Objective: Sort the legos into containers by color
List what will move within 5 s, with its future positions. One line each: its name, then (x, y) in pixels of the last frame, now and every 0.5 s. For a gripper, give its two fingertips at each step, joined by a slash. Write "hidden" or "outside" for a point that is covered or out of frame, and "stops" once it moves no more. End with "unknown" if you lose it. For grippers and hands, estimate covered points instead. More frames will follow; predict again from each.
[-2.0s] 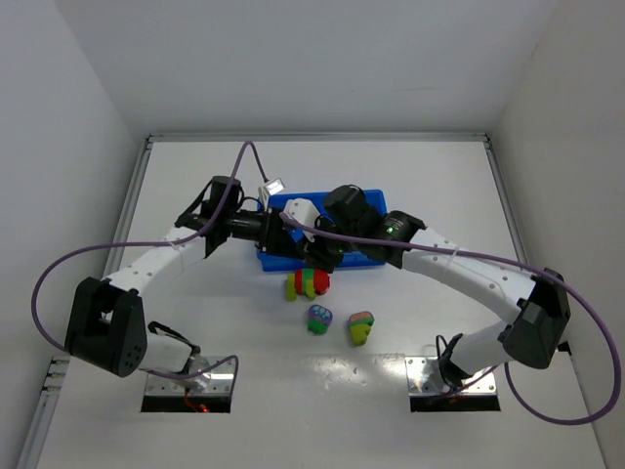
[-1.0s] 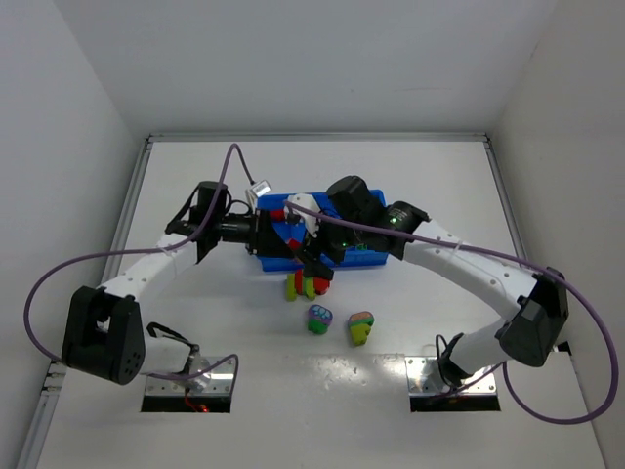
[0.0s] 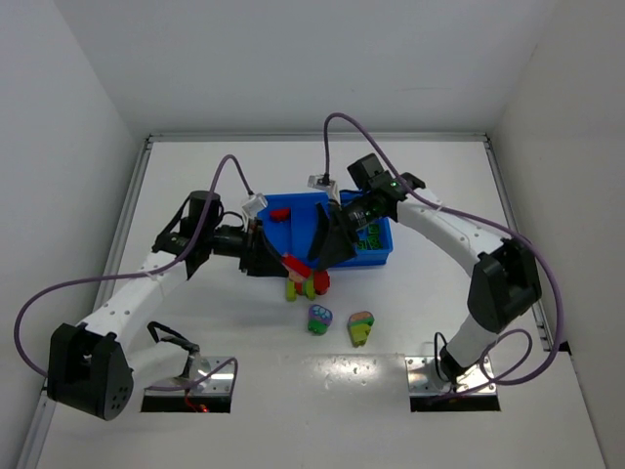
red lego brick: (297, 266) (298, 268) (298, 269) (306, 258) (341, 221) (361, 216) (363, 219) (363, 220) (362, 219) (309, 219) (283, 220)
flat purple lego brick: (293, 273) (294, 276) (294, 277) (294, 276) (295, 257) (301, 212) (304, 209) (305, 226) stops
robot's left gripper: (289, 267)/(289, 272) (290, 270)/(290, 276) (291, 271)/(291, 277) (290, 269)/(291, 275) (288, 249)/(292, 254) (299, 214)/(308, 218) (300, 204)/(310, 208) (300, 210)/(315, 217) (293, 196)/(311, 204) (204, 178)/(236, 181) (188, 204)/(220, 204)
robot's right gripper: (316, 268)/(308, 258) (309, 266)/(304, 258) (297, 274)/(295, 268) (301, 263)/(299, 260) (340, 227)/(340, 223) (358, 218)/(359, 213) (358, 222)/(360, 217) (359, 223)/(361, 218) (358, 221)/(360, 217) (299, 222)/(303, 217) (277, 221)/(283, 217)

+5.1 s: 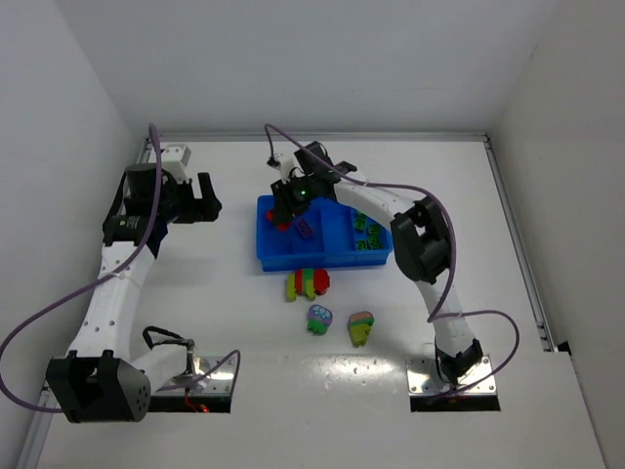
green lego brick: (317, 326) (317, 326) (317, 326) (317, 326) (317, 326) (317, 326) (317, 326) (318, 326) (319, 325) hidden (340, 275)
robot's left gripper: (189, 204)/(220, 204) (197, 212)/(226, 213) (230, 230)/(253, 239) (291, 272)/(301, 295) (313, 303)/(303, 335) (322, 298)/(310, 333) (323, 303)/(311, 335) (325, 306)/(313, 337) (320, 306)/(315, 329) (329, 270)/(332, 296) (332, 260)/(336, 285)
robot's right gripper: (274, 223)/(280, 218) (268, 227)/(282, 219) (343, 191)/(364, 178) (380, 228)/(402, 213) (395, 233)/(418, 219) (396, 233)/(418, 219) (393, 235)/(415, 222) (392, 236)/(414, 224) (389, 240)/(409, 230) (370, 242)/(376, 242) (352, 248)/(354, 252)

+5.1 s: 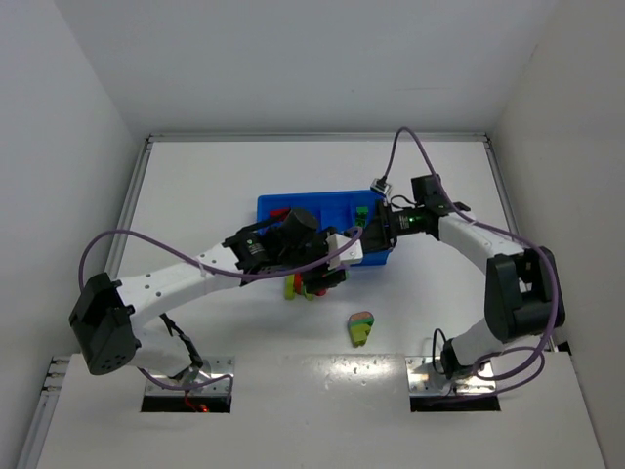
rounded purple lego with flower print: hidden hidden hidden hidden hidden (343, 223) (328, 211) (324, 204) (321, 204) (319, 206) (317, 206)
green lego brick: (340, 275) hidden hidden hidden hidden (346, 237) (332, 227) (327, 220) (324, 220) (322, 222) (310, 218)
robot's left gripper: (333, 258)/(337, 284) (335, 261)/(338, 287) (334, 259)/(338, 284) (335, 256)/(339, 281) (328, 243)/(337, 277) (311, 239)/(317, 258) (325, 228)/(321, 242) (323, 222)/(322, 233) (321, 219)/(321, 228) (320, 217)/(321, 223) (321, 219)/(322, 222)
robot's right gripper: (350, 249)/(352, 252) (340, 257)/(342, 260) (338, 259)/(340, 262) (338, 261)/(339, 263) (343, 254)/(344, 254) (347, 222)/(347, 220) (333, 212)/(332, 210) (329, 203)/(328, 201) (326, 205)/(326, 203) stops

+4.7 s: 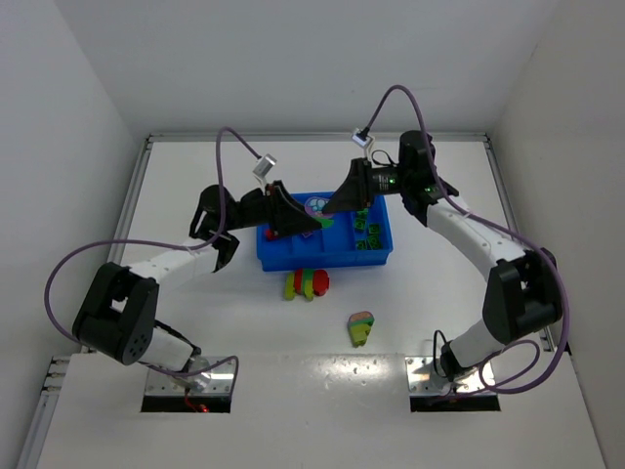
rounded purple lego with flower print: (318, 207) (316, 206) (313, 205) (310, 203) (307, 207) (308, 215) stops
green lego brick: (321, 223) (304, 216) (286, 209) (269, 203) (251, 203) (249, 203) (295, 207) (345, 210) (362, 222) stops
robot's left gripper: (321, 217)/(321, 223) (320, 219)/(321, 223) (307, 245)/(310, 250) (267, 202)/(273, 206) (244, 203)/(252, 205) (244, 203)/(253, 205) (275, 207)/(283, 211) (349, 204)/(356, 209) (355, 211)/(369, 220) (324, 180)/(342, 192) (254, 190)/(270, 201)
robot's right gripper: (322, 208)/(322, 207) (322, 207)/(323, 205) (327, 181)/(329, 179) (312, 203)/(319, 201) (301, 208)/(310, 204) (295, 219)/(315, 208) (385, 163)/(412, 158) (422, 203)/(449, 202) (417, 205)/(442, 203) (387, 245)/(405, 232) (394, 295)/(388, 269)

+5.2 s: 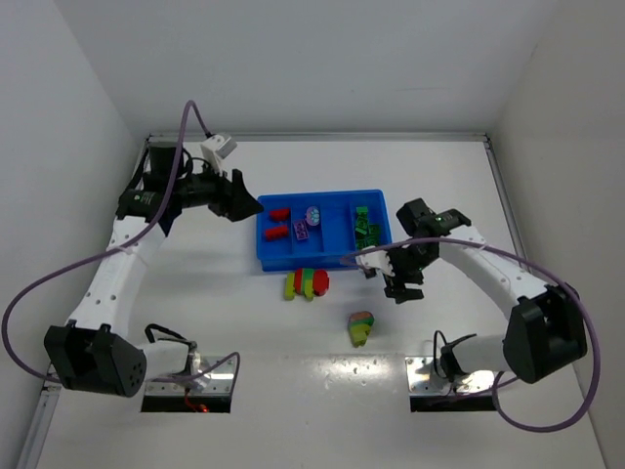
lime green lego piece: (359, 335) (359, 335) hidden (359, 335) (359, 335) hidden hidden hidden hidden (319, 293) (333, 238)
pink and green lego piece: (361, 319) hidden hidden hidden (361, 319) (361, 319) hidden hidden hidden (328, 299) (334, 252)
robot's left gripper: (247, 196)/(263, 207) (236, 201)/(251, 210) (235, 207)/(249, 215) (234, 210)/(247, 217) (234, 214)/(246, 220) (232, 219)/(243, 223) (228, 219)/(238, 223) (227, 221)/(237, 224) (228, 227)/(237, 230) (222, 230)/(236, 241) (224, 225)/(237, 236)
robot's right gripper: (396, 302)/(387, 276) (392, 319)/(369, 293) (375, 315)/(344, 301) (385, 337)/(352, 332) (380, 346)/(352, 344) (373, 345)/(350, 344) (369, 342)/(349, 342) (362, 339)/(348, 339) (352, 339)/(340, 338) (305, 296)/(303, 283) (324, 231)/(332, 229)

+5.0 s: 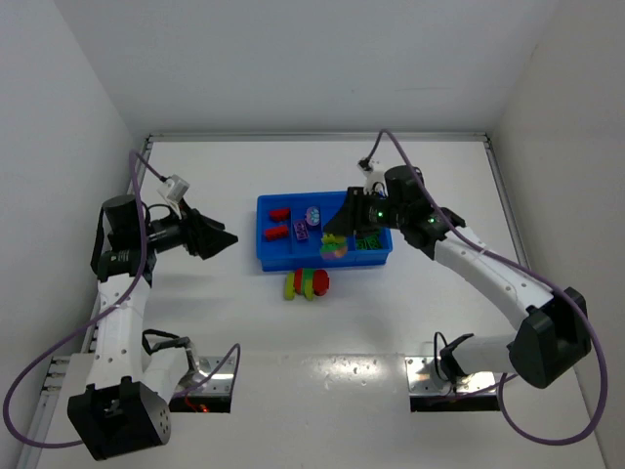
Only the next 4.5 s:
lime green lego piece: (333, 236) (355, 205) (347, 207) (338, 211) (332, 213) (333, 212) (335, 207) (351, 258) (368, 295) (373, 309)
pink and green lego piece: (334, 250) (346, 216) (338, 218) (330, 221) (324, 223) (321, 229) (315, 246) (309, 252) stops
robot's left gripper: (225, 226)/(237, 237) (265, 246)/(274, 260) (289, 232)/(302, 239) (311, 227)/(322, 234) (313, 222)/(325, 228) (316, 220)/(322, 224) (307, 242)/(314, 245) (300, 246)/(306, 251) stops
robot's right gripper: (326, 227)/(334, 226) (352, 195)/(360, 202) (342, 206)/(350, 213) (331, 207)/(339, 215) (327, 206)/(336, 213) (327, 205)/(336, 212) (333, 198)/(341, 205) (339, 245)/(348, 246) (363, 292)/(368, 282) (364, 315)/(365, 303)

